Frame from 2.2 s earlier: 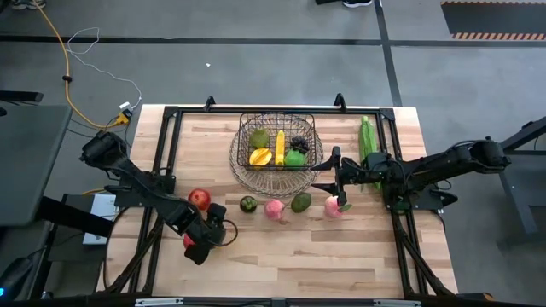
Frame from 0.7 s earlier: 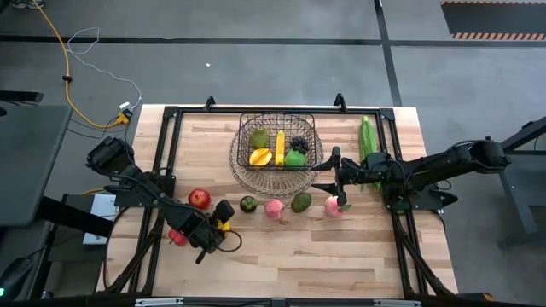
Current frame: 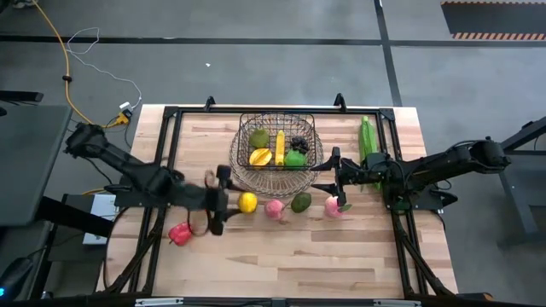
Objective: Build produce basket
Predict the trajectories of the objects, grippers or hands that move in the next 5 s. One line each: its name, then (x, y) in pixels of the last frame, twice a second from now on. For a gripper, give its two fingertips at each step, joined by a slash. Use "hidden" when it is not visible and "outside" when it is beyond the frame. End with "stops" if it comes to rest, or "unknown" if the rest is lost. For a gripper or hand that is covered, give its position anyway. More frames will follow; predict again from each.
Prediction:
yellow lemon: (247, 202) (244, 175) (246, 177) (247, 179) (247, 178) (250, 174) (255, 162) (261, 150) (263, 148) (269, 146) (270, 146)
robot's left gripper: (251, 193)/(249, 208) (248, 169)/(247, 183) (251, 174)/(250, 187) (252, 174)/(251, 187) (251, 171)/(251, 184) (252, 173)/(251, 186) (267, 160)/(270, 173) (259, 141)/(265, 151) (255, 139)/(261, 153) (254, 141)/(260, 156) (236, 166)/(238, 184)

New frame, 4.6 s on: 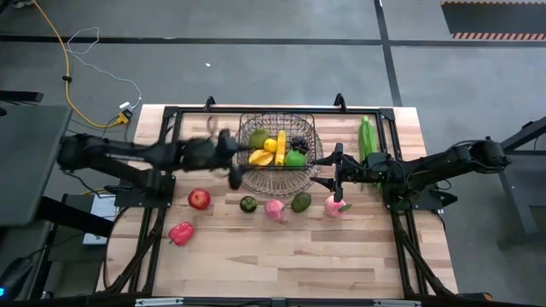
dark green avocado: (301, 202) (301, 202) (301, 202) (301, 202) (301, 202) (300, 203) (298, 203) (305, 202) (311, 194) (310, 170) (309, 166)
robot's left gripper: (254, 149)/(259, 164) (235, 165)/(237, 182) stops
robot's right gripper: (310, 177)/(310, 163) (310, 177)/(311, 163) (310, 177)/(310, 163) (308, 202)/(308, 189) (304, 208)/(303, 195) (304, 211)/(303, 194) (301, 211)/(300, 194) (299, 209)/(298, 195) (312, 205)/(312, 191) (306, 176)/(310, 161) (305, 176)/(308, 162)

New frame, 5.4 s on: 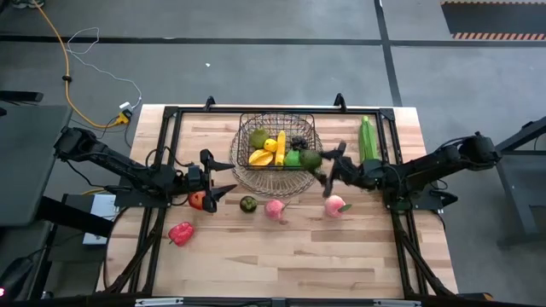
dark green avocado: (311, 159) (301, 150) (292, 140) (287, 134) stops
robot's left gripper: (235, 167)/(237, 184) (235, 166)/(237, 184) (235, 166)/(237, 184) (235, 166)/(237, 184) (235, 166)/(237, 184) (235, 166)/(237, 183) (235, 166)/(237, 183) (238, 167)/(240, 184) (241, 171)/(246, 187) (251, 192)/(253, 209) (247, 192)/(251, 209)
robot's right gripper: (305, 169)/(310, 155) (294, 140)/(302, 128) (283, 140)/(291, 128) (282, 140)/(291, 129) (283, 145)/(292, 127) (307, 172)/(310, 151) (313, 172)/(315, 150) stops

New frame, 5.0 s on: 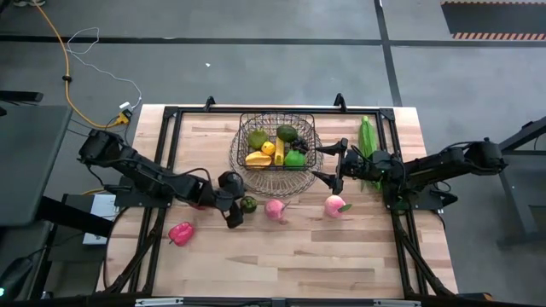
dark mangosteen with green cap: (248, 205) (248, 205) (249, 204) (249, 203) (246, 196) (240, 184) (241, 171) (246, 159) (252, 148) (255, 144) (257, 143)
robot's left gripper: (247, 192)/(251, 209) (247, 194)/(251, 211) (251, 194)/(253, 211) (252, 195)/(253, 210) (253, 191)/(254, 206) (243, 175)/(245, 191) (242, 170)/(244, 186) (247, 167)/(250, 182) (249, 138)/(259, 148) (254, 137)/(265, 146) (257, 134)/(267, 144)

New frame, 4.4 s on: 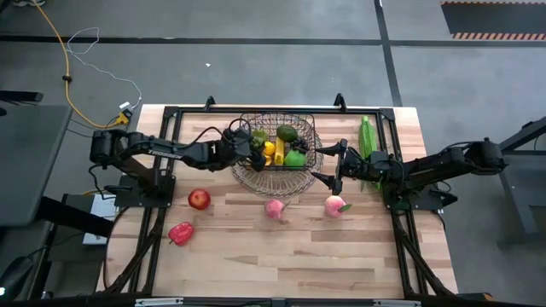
robot's left gripper: (253, 138)/(264, 147) (257, 134)/(267, 144) (254, 131)/(267, 143) (257, 133)/(269, 150) (241, 162)/(249, 184) (240, 170)/(242, 193) stops
robot's right gripper: (311, 172)/(314, 151) (311, 172)/(314, 151) (311, 172)/(314, 151) (311, 172)/(314, 151) (311, 172)/(314, 151) (311, 172)/(314, 151) (303, 186)/(304, 165) (279, 210)/(276, 187) (277, 223)/(272, 203) (275, 222)/(271, 201) (274, 220)/(270, 203)

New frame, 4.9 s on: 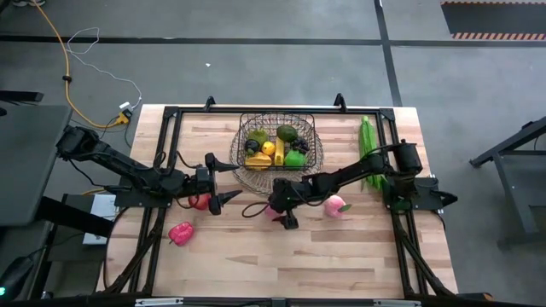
pink peach: (274, 209) (288, 195) (301, 180) (311, 166) (307, 150) (293, 145) (291, 140) (287, 142) (282, 147) stops
robot's right gripper: (273, 220)/(270, 203) (280, 214)/(276, 196) (305, 185)/(306, 165) (307, 179)/(309, 160) (302, 157)/(309, 142) (281, 155)/(289, 141) (281, 146)/(291, 133) (279, 148)/(289, 134) (276, 149)/(287, 133) (301, 167)/(306, 145) (319, 174)/(320, 152)

